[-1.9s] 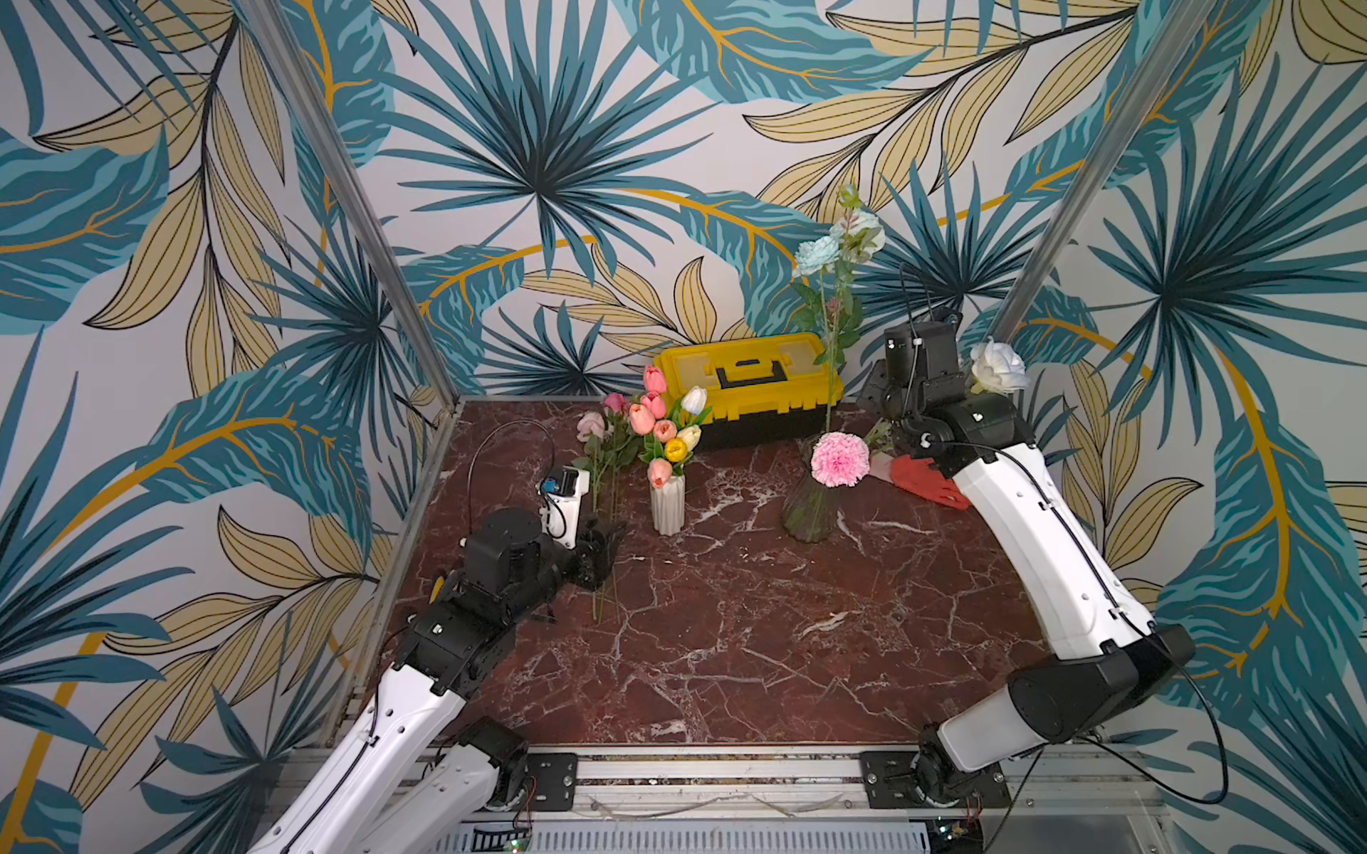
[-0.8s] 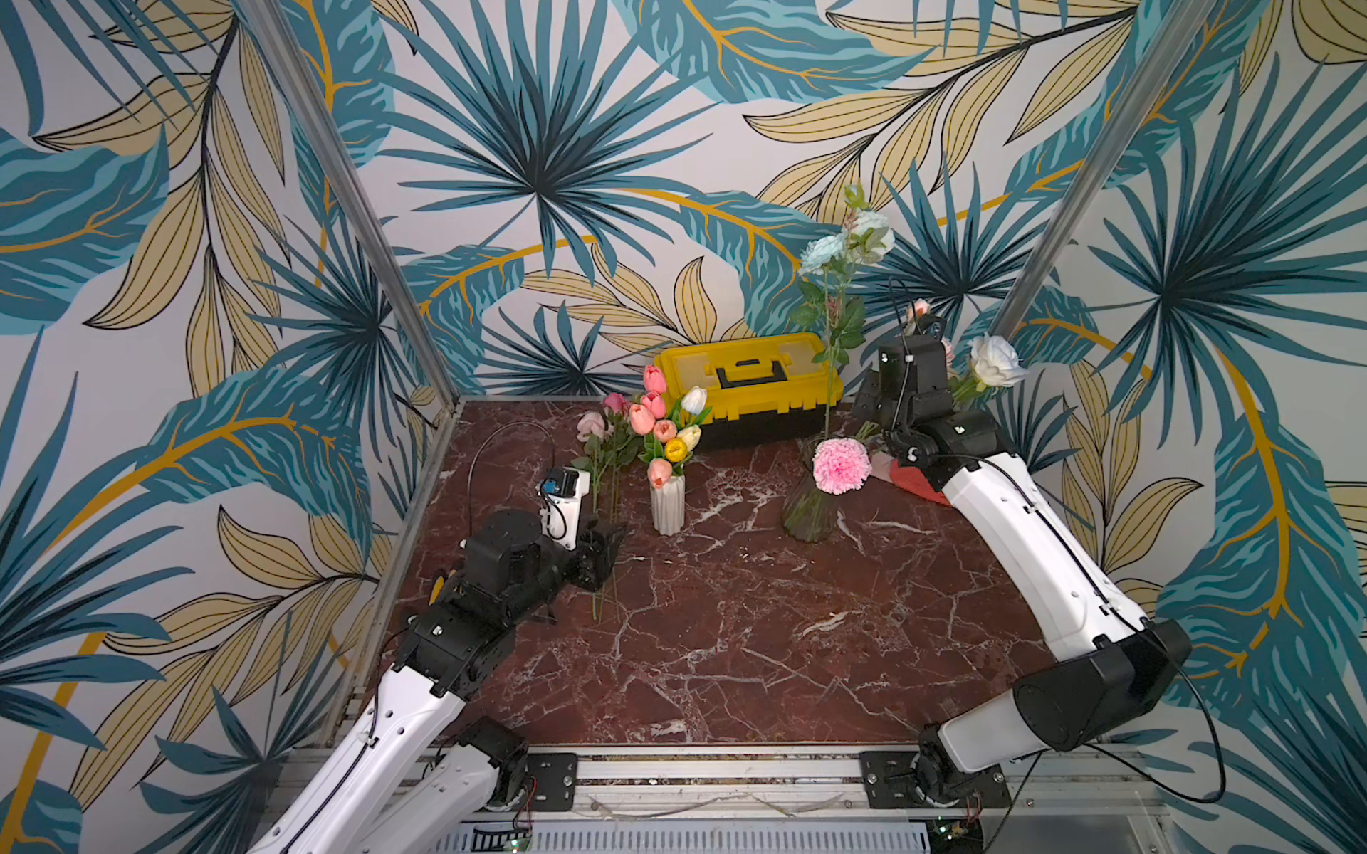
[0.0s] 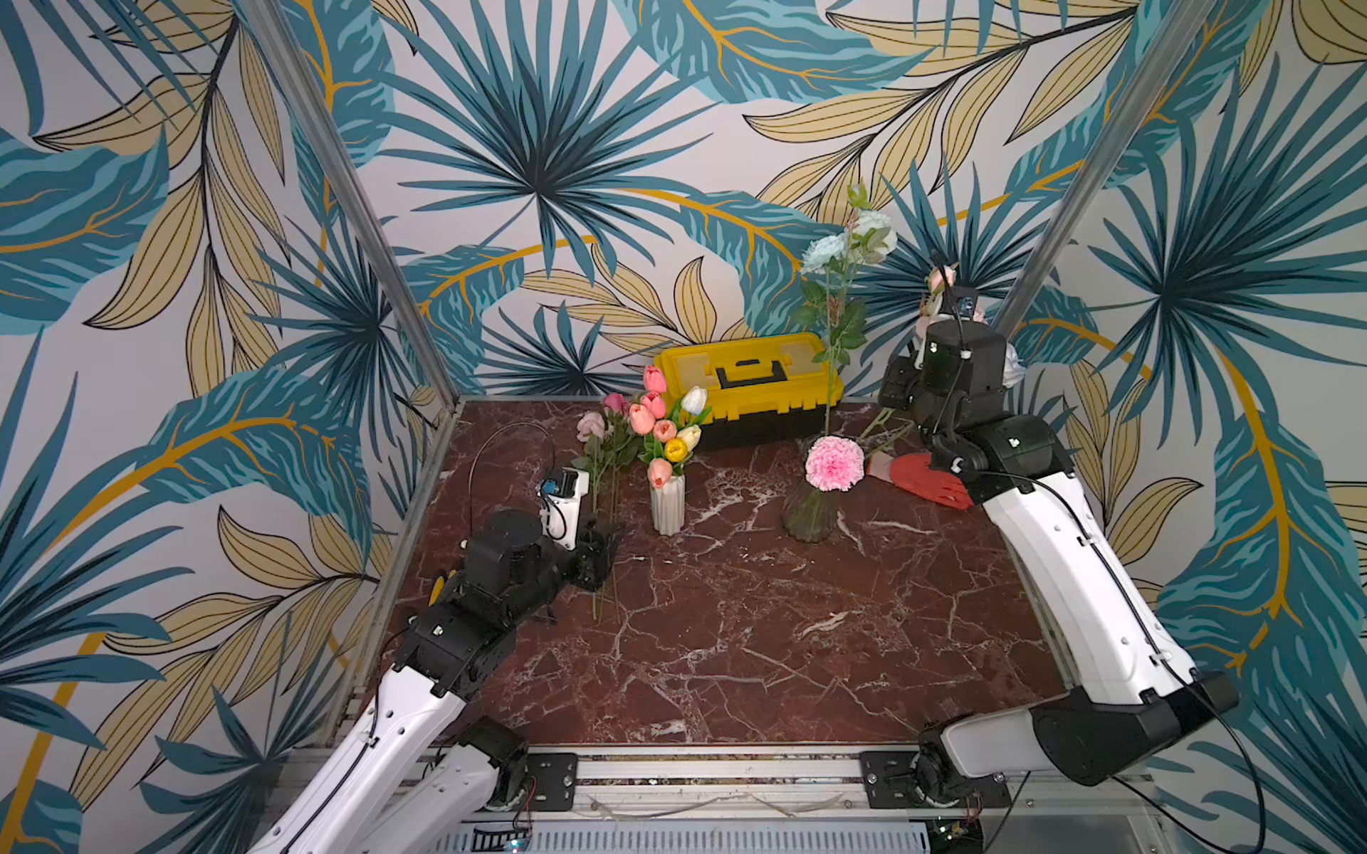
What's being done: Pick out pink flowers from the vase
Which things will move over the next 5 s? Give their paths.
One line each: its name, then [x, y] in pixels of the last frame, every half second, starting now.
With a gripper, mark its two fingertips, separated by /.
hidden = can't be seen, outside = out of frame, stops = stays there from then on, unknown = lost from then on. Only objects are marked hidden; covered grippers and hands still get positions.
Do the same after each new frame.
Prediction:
pale pink peony stem: [908, 371] [920, 311] [906, 270] [790, 329] [731, 411] [724, 429] [729, 437] [731, 434] [720, 423] [630, 380] [582, 398]
robot's left gripper: [597, 518]/[624, 526] [597, 517]/[624, 525] [596, 516]/[623, 524] [620, 520]/[648, 536] [650, 517]/[676, 541] [693, 517]/[711, 539] [702, 521]/[709, 530] [702, 520]/[707, 525] [698, 516]/[699, 518] [643, 484]/[644, 485] [586, 475]/[588, 475]
robot's right gripper: [913, 359]/[915, 359] [945, 288]/[947, 288] [894, 248]/[896, 248] [792, 313]/[793, 312] [722, 412]/[724, 412] [721, 421]/[723, 420] [731, 421]/[732, 421] [731, 428]/[732, 427] [722, 433]/[745, 424] [733, 443]/[763, 430] [740, 451]/[771, 438]

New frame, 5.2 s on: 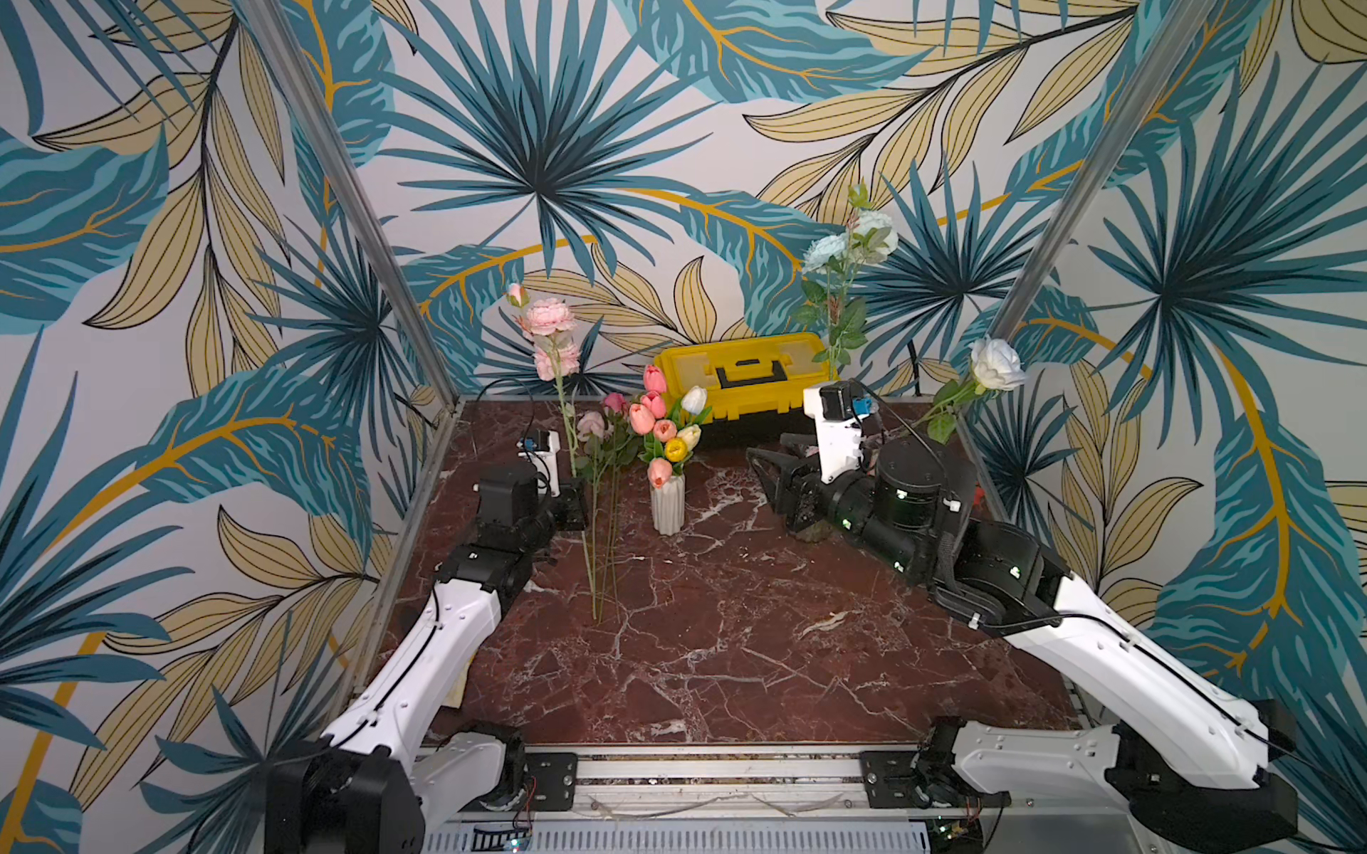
pale pink peony stem: [560, 406] [604, 431] [600, 450] [588, 458] [600, 474] stops
bright pink carnation: hidden [829, 476] [829, 476] [829, 476] [829, 476] [829, 476] [828, 476] [827, 475] [825, 474] [816, 466] [807, 450]
robot's left gripper: [581, 482]/[583, 482] [600, 482]/[601, 482] [592, 498]/[593, 498] [580, 495]/[582, 495] [590, 503]/[605, 506] [583, 471]/[605, 469] [565, 502]/[591, 498] [570, 510]/[598, 510] stops
robot's right gripper: [749, 452]/[780, 439] [755, 475]/[785, 461] [764, 482]/[795, 468] [763, 485]/[796, 471] [766, 484]/[799, 470] [796, 476]/[829, 463] [847, 450]/[875, 444] [886, 482]/[906, 484] [823, 492]/[850, 477] [805, 477]/[834, 456] [797, 462]/[815, 448]

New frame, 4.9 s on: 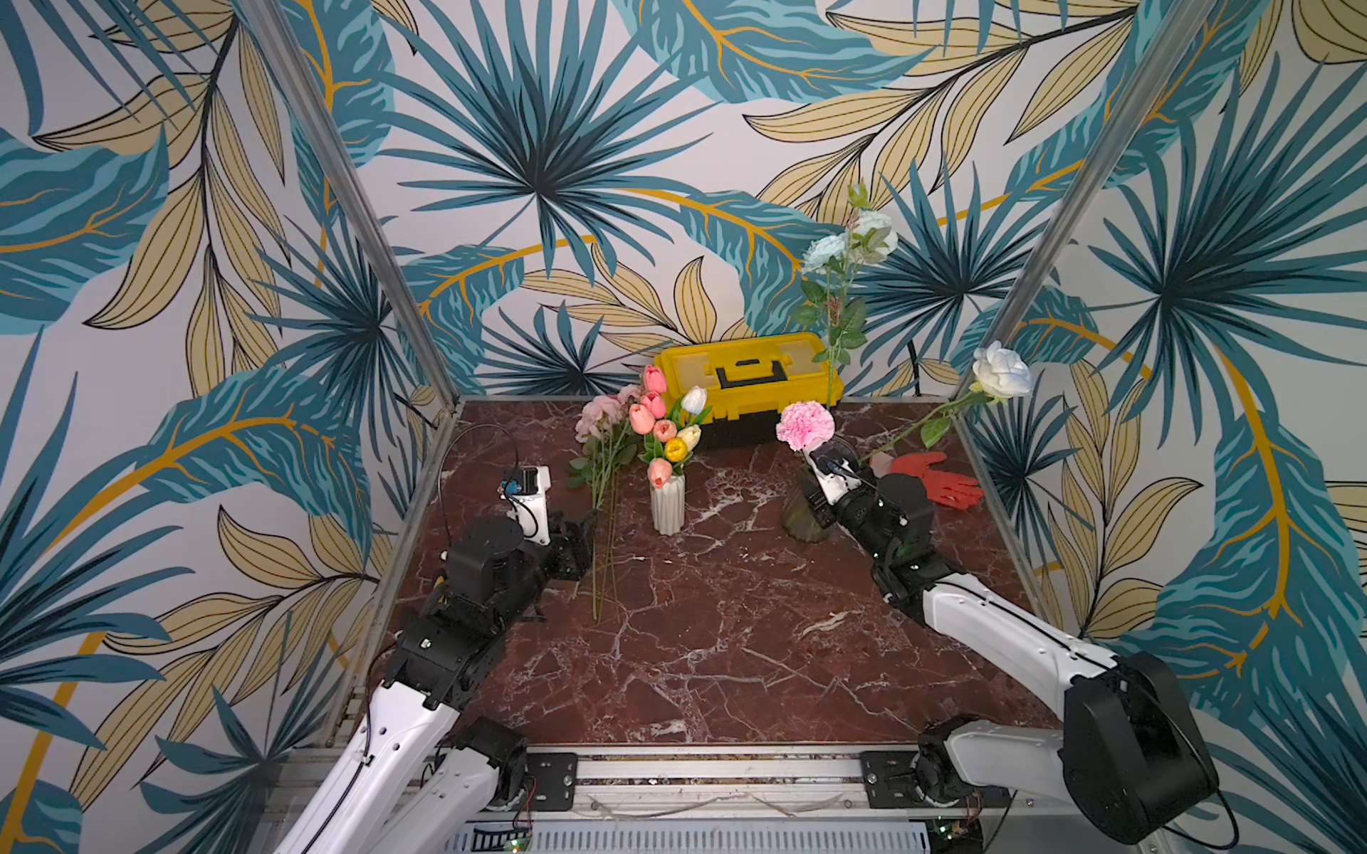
bright pink carnation: [807, 453] [804, 441] [809, 436] [833, 412] [872, 391] [831, 423] [798, 450] [792, 449] [787, 448] [640, 411] [560, 409]
robot's left gripper: [564, 512]/[596, 513] [566, 513]/[598, 515] [568, 514]/[600, 516] [578, 513]/[610, 520] [593, 520]/[624, 533] [638, 535]/[663, 560] [706, 528]/[728, 560] [728, 525]/[737, 540] [731, 524]/[732, 525] [643, 484]/[644, 485] [564, 470]/[565, 470]
robot's right gripper: [796, 467]/[818, 451] [805, 446]/[810, 443] [813, 444]/[813, 444] [833, 411]/[834, 410] [864, 376]/[865, 376] [817, 424]/[818, 423] [771, 479]/[772, 479] [767, 485]/[767, 484] [759, 491]/[764, 479] [768, 497]/[778, 478] [770, 498]/[783, 481]

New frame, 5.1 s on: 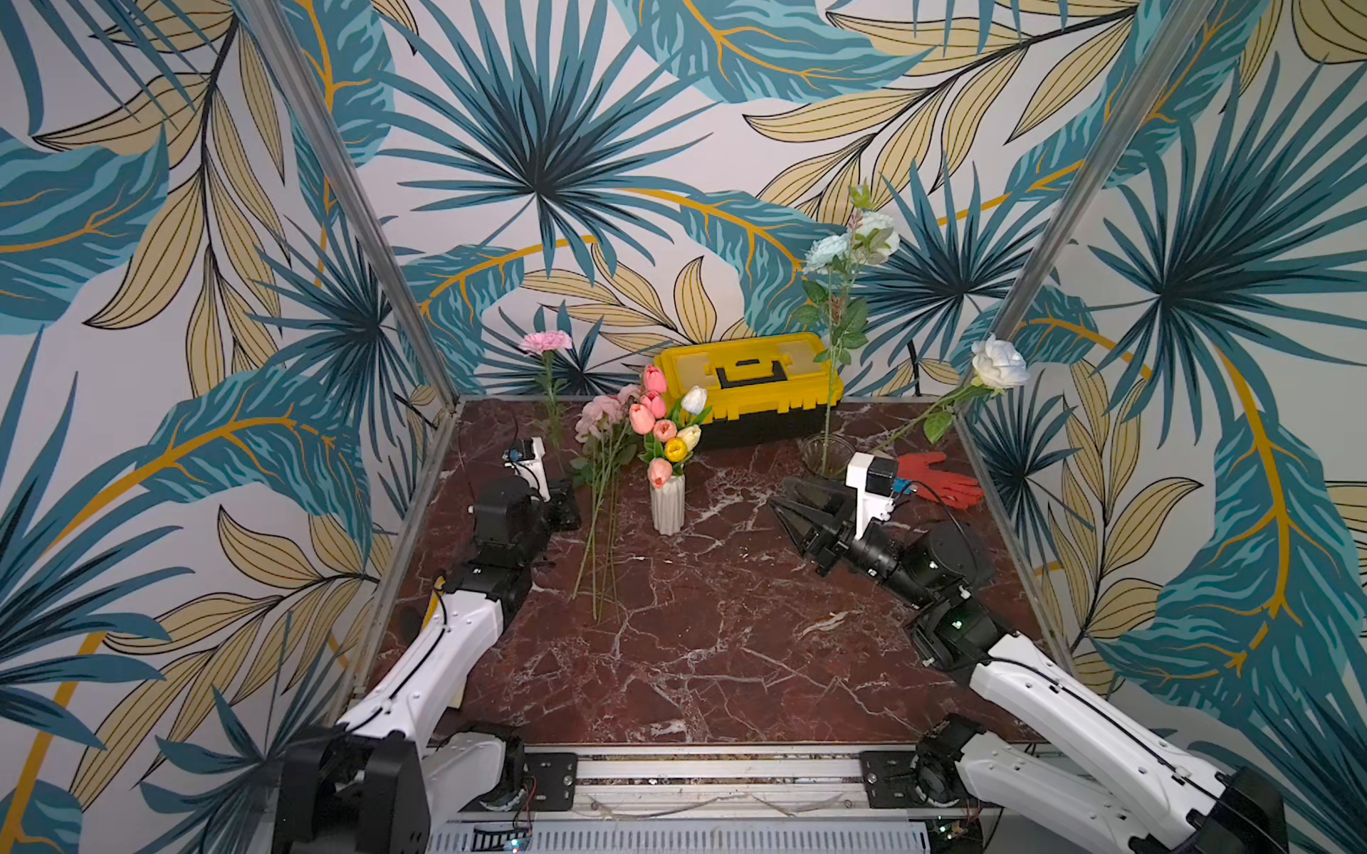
bright pink carnation: [551, 410] [596, 421] [610, 437] stops
robot's left gripper: [568, 478]/[568, 478] [604, 471]/[604, 471] [615, 471]/[615, 471] [603, 473]/[617, 469] [588, 493]/[606, 488] [572, 524]/[593, 521] [578, 522]/[604, 518] [567, 507]/[595, 502] stops
robot's right gripper: [770, 498]/[783, 481] [768, 498]/[782, 482] [764, 498]/[778, 483] [766, 502]/[781, 486] [750, 504]/[764, 486] [697, 507]/[707, 486] [669, 499]/[677, 485] [662, 469]/[669, 460] [654, 461]/[661, 453] [645, 467]/[651, 460] [643, 473]/[650, 462]

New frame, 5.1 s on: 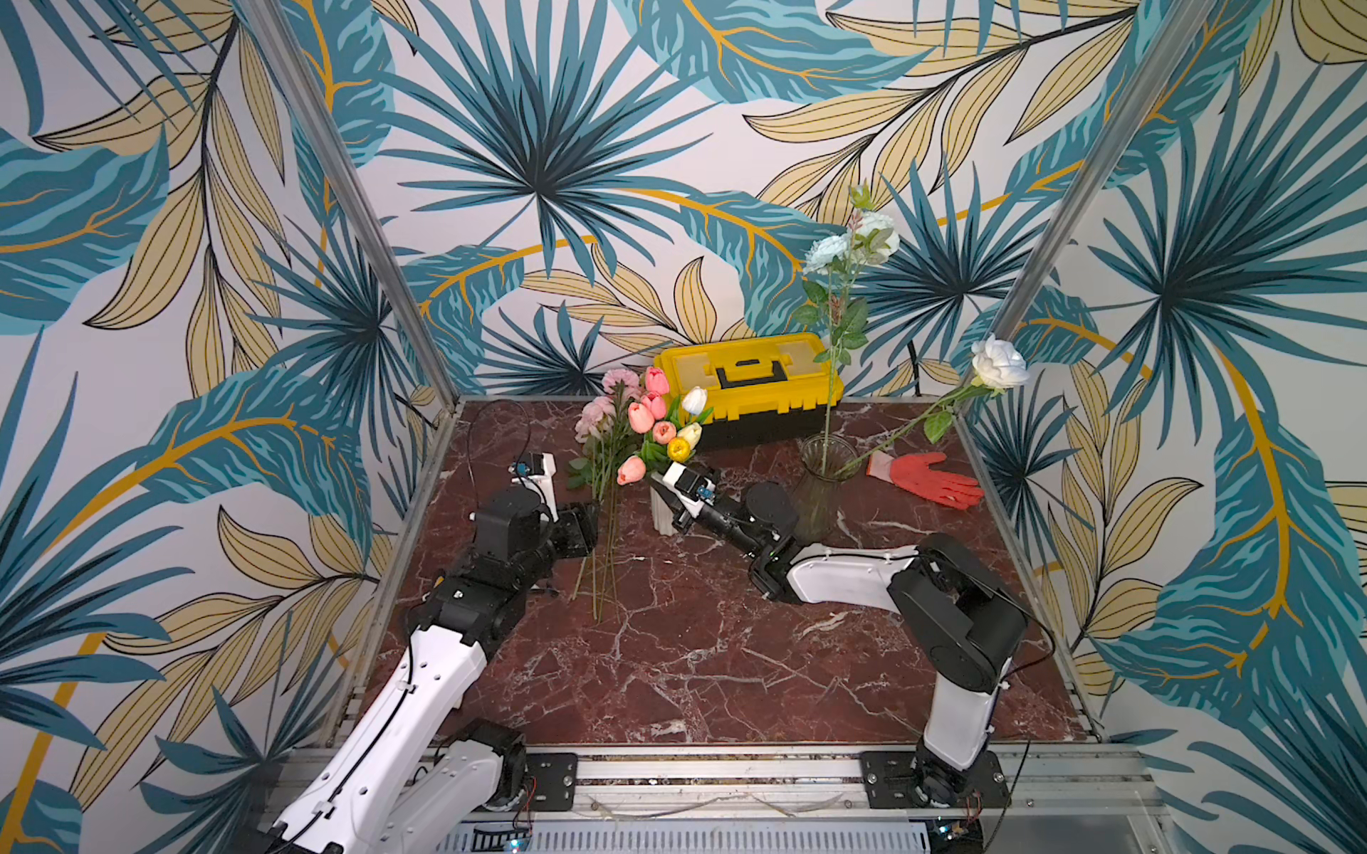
pink tulip: [641, 478] [645, 478] [649, 476] [654, 472] [662, 455] [704, 432] [726, 468] [717, 499] [718, 495] [681, 478] [568, 424]
robot's left gripper: [570, 507]/[598, 504] [569, 507]/[598, 503] [569, 507]/[598, 503] [576, 507]/[605, 506] [580, 498]/[610, 500] [582, 483]/[613, 494] [647, 509]/[673, 533] [681, 517]/[703, 543] [701, 530]/[702, 532] [682, 523]/[683, 524] [562, 488]/[564, 488]
robot's right gripper: [642, 473]/[649, 463] [639, 475]/[647, 463] [643, 465]/[648, 458] [649, 457]/[650, 455] [660, 435]/[662, 434] [709, 401]/[710, 400] [719, 451]/[720, 449] [718, 477]/[719, 476] [722, 475]/[723, 474] [724, 486]/[736, 465] [763, 481]/[779, 461]

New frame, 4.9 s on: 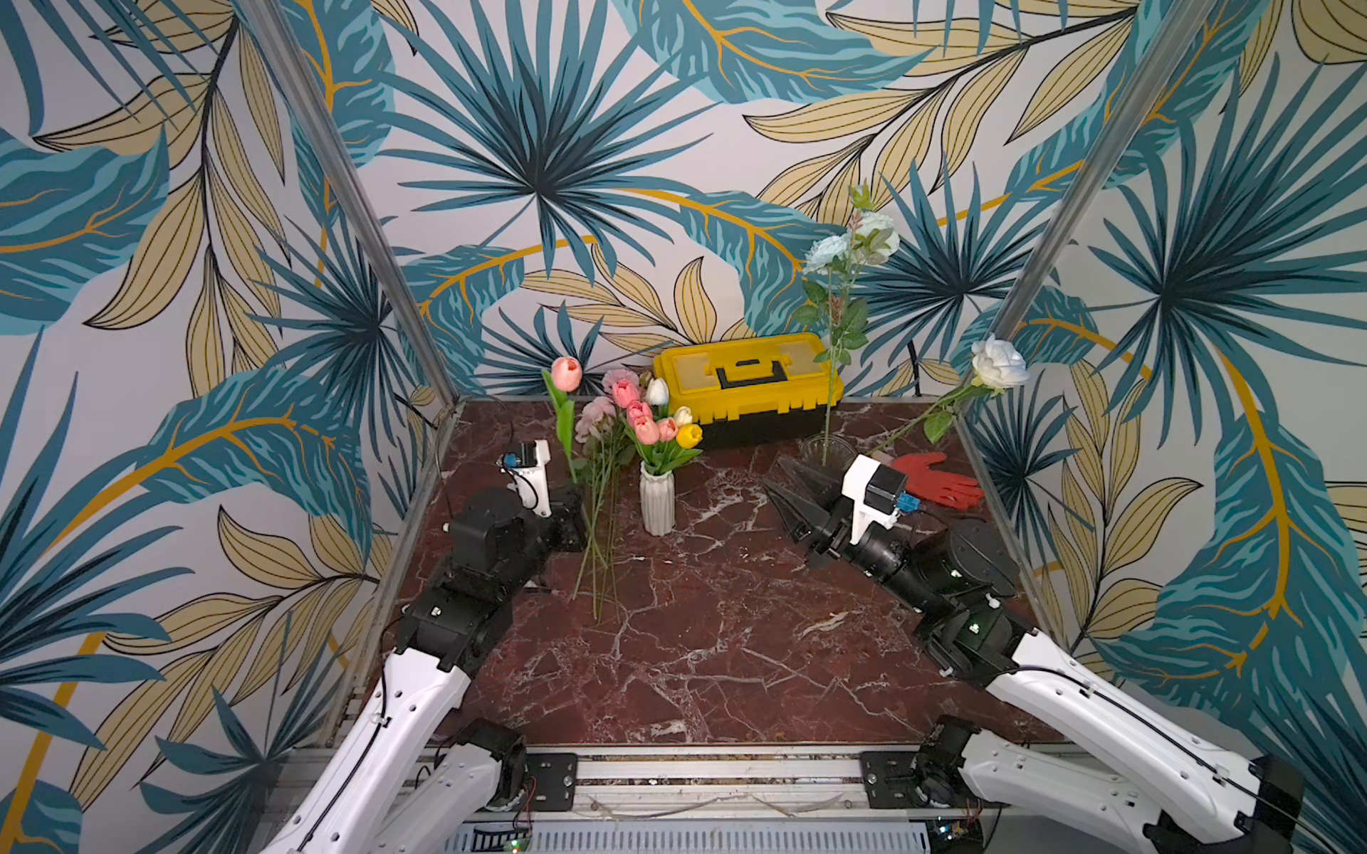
pink tulip: [568, 418] [567, 447] [577, 481] stops
robot's left gripper: [581, 487]/[583, 487] [560, 523]/[561, 522] [580, 533]/[581, 533] [574, 537]/[576, 537] [570, 532]/[580, 528] [565, 512]/[578, 506] [570, 522]/[585, 518] [586, 538]/[611, 540] [553, 534]/[587, 531] [534, 533]/[570, 524] [531, 534]/[567, 524]
robot's right gripper: [763, 480]/[779, 459] [756, 487]/[771, 469] [753, 491]/[768, 473] [755, 489]/[771, 471] [754, 488]/[771, 470] [730, 498]/[740, 485] [675, 492]/[684, 480] [652, 449]/[658, 444] [648, 449]/[657, 441] stops

